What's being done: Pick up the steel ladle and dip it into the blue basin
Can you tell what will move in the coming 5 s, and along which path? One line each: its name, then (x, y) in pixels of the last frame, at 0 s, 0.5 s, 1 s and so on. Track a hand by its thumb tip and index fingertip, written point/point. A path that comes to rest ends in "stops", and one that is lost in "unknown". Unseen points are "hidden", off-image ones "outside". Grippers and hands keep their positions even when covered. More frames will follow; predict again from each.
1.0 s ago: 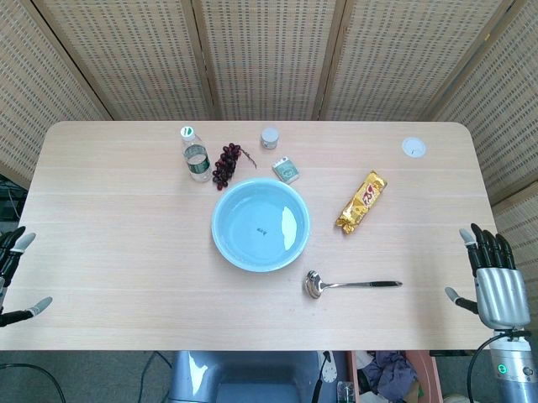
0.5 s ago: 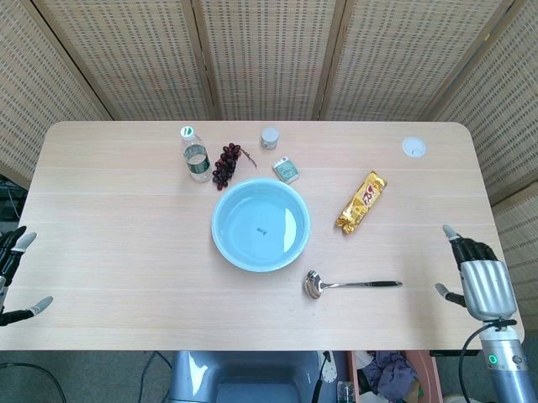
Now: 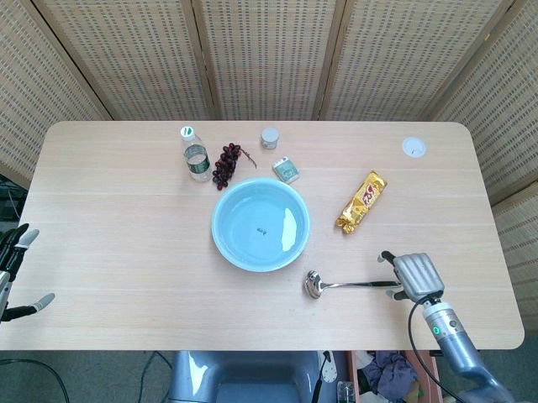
steel ladle with black handle: (348, 285) (348, 285) (348, 285) (348, 285) (348, 285) (349, 283) (351, 282) (350, 279) (333, 256) (307, 208) (294, 194)
left robot hand: (54, 295)/(38, 230) (56, 296)/(40, 231) (56, 296)/(42, 232) (57, 296)/(43, 232) (57, 296)/(43, 232) (57, 296)/(42, 232) (56, 296)/(41, 232) (55, 296)/(39, 231) (58, 294)/(44, 230) (66, 290)/(55, 227) (66, 286)/(56, 222)
right robot hand: (387, 291)/(379, 259) (377, 299)/(369, 273) (373, 295)/(367, 274) (374, 290)/(370, 276) (372, 288)/(368, 276) (375, 286)/(371, 276) (378, 282)/(375, 272) (377, 275)/(373, 264) (361, 248)/(356, 238) (335, 197)/(330, 186) (309, 185)/(306, 173)

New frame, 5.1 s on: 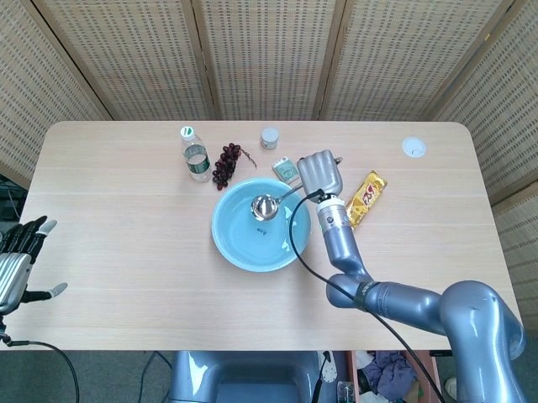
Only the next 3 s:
steel ladle with black handle: (292, 191) (286, 186) (282, 190) (292, 199) (293, 214) (296, 216) (294, 208)
right robot hand: (304, 182)/(301, 170) (287, 182)/(281, 170) (281, 191)/(277, 178) (293, 198)/(291, 184) (299, 207)/(297, 193) (308, 206)/(305, 193) (314, 200)/(310, 186)

